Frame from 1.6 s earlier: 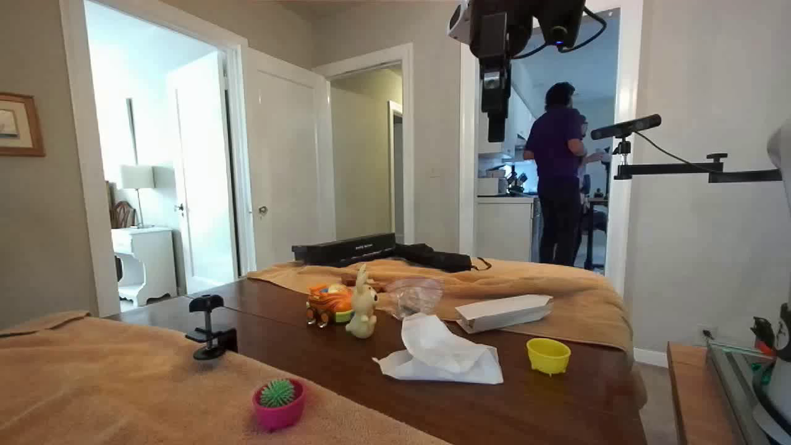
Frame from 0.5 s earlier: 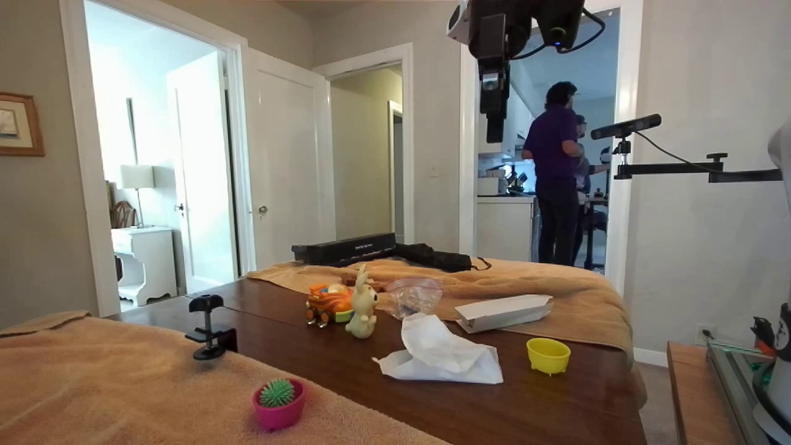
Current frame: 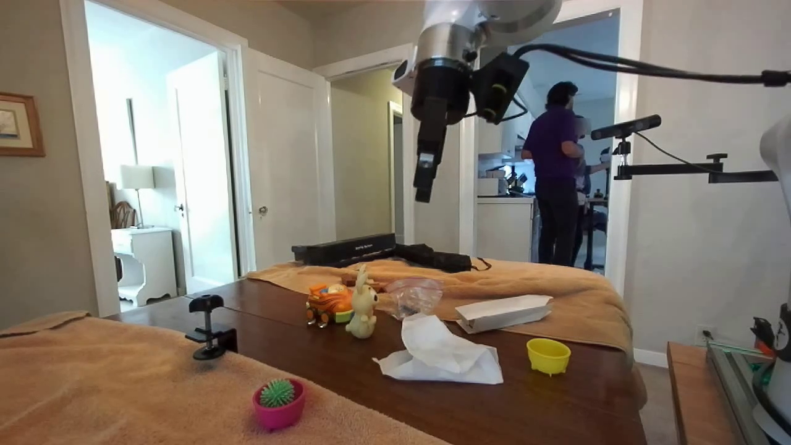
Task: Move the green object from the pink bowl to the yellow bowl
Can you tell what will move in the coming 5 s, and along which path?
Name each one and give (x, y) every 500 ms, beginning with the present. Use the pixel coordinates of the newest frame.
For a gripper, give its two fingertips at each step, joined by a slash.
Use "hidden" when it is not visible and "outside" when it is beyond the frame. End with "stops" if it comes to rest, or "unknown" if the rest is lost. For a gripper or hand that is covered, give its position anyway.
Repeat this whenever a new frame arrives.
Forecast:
gripper: (423, 200)/(422, 188) (381, 242)/(379, 233) (369, 247)/(369, 242) (324, 285)/(322, 288) (295, 313)/(295, 324) (289, 328)/(293, 346) (285, 341)/(289, 364) (282, 348)/(283, 374) (280, 354)/(281, 383) (283, 358)/(285, 390) (285, 357)/(285, 389)

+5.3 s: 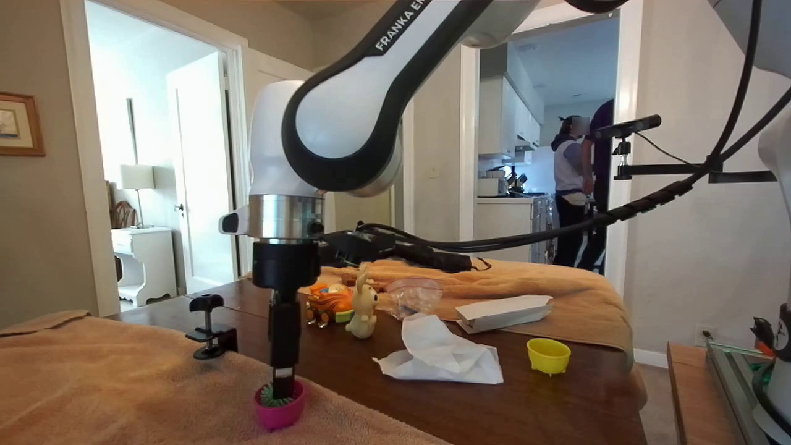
gripper: (283, 361)/(283, 394) (277, 364)/(277, 397) (275, 366)/(275, 397) (275, 368)/(275, 397) stops

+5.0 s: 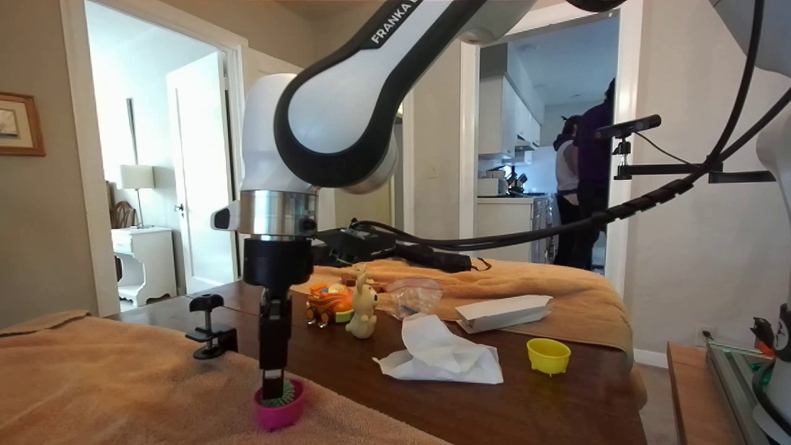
green spiky ball: (277, 396) (277, 397) (276, 398) (275, 398) (268, 397) (261, 388) (288, 343) (323, 290) (419, 272) (521, 257) (555, 257)
gripper: (275, 375)/(273, 395) (280, 373)/(279, 393) (280, 380)/(280, 390) (280, 384)/(280, 384) (273, 381)/(273, 381) (266, 369)/(266, 369) (270, 327)/(270, 328) (326, 271)/(326, 271) (439, 245)/(439, 245) (521, 241)/(521, 241) (550, 244)/(550, 244)

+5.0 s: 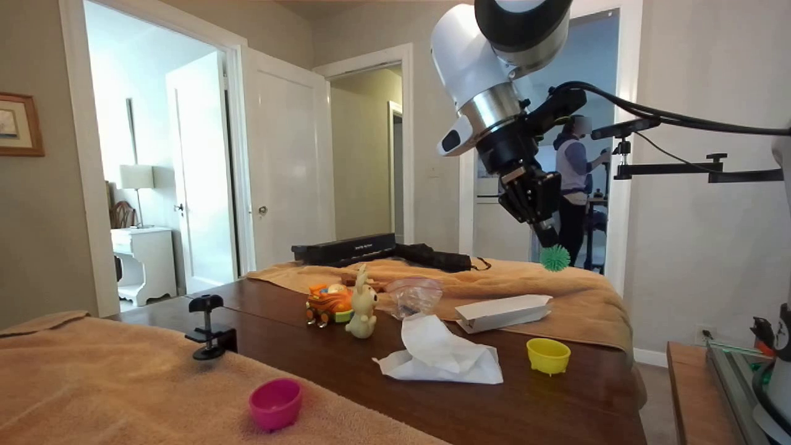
green spiky ball: (555, 257) (557, 271) (558, 283) (556, 291) (556, 299) (556, 309) (553, 317) (546, 347) (545, 355) stops
gripper: (550, 244)/(550, 244) (553, 257)/(554, 257) (555, 271)/(556, 271) (552, 277)/(552, 277) (551, 285)/(551, 285) (552, 295)/(552, 295) (550, 301)/(550, 302) (543, 303)/(548, 304) (528, 297)/(550, 301) (451, 251)/(464, 258) (405, 205)/(393, 208)

